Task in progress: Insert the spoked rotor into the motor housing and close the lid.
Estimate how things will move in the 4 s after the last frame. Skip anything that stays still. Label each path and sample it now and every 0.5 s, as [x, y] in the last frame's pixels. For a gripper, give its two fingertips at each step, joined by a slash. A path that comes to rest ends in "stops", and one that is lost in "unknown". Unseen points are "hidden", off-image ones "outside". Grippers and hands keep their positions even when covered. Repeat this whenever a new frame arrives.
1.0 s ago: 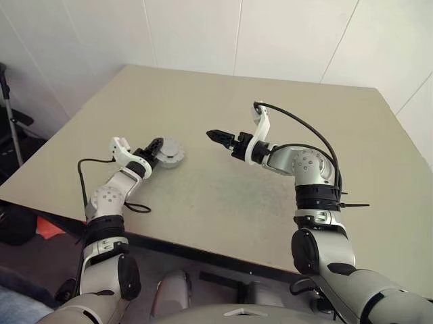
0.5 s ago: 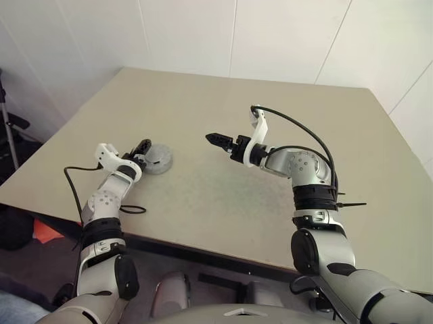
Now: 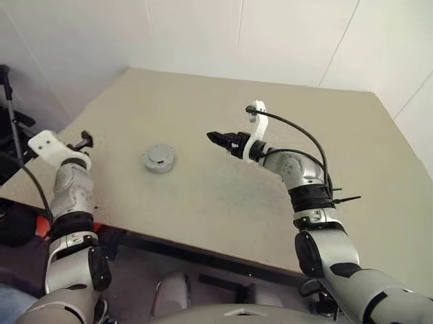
left gripper: [57, 135]/[85, 132] [143, 111]/[167, 116] [165, 121]/[187, 130] [176, 128]/[198, 137] [192, 138]/[212, 148] [194, 145]/[214, 156] [196, 138]/[216, 149] stops
right gripper: [206, 134]/[208, 133] [249, 130]/[266, 121] [246, 138]/[264, 124] [252, 143]/[269, 129] [258, 155]/[274, 139] [267, 153]/[283, 138] [267, 148]/[283, 134] [269, 150]/[286, 136] [271, 151]/[288, 137]

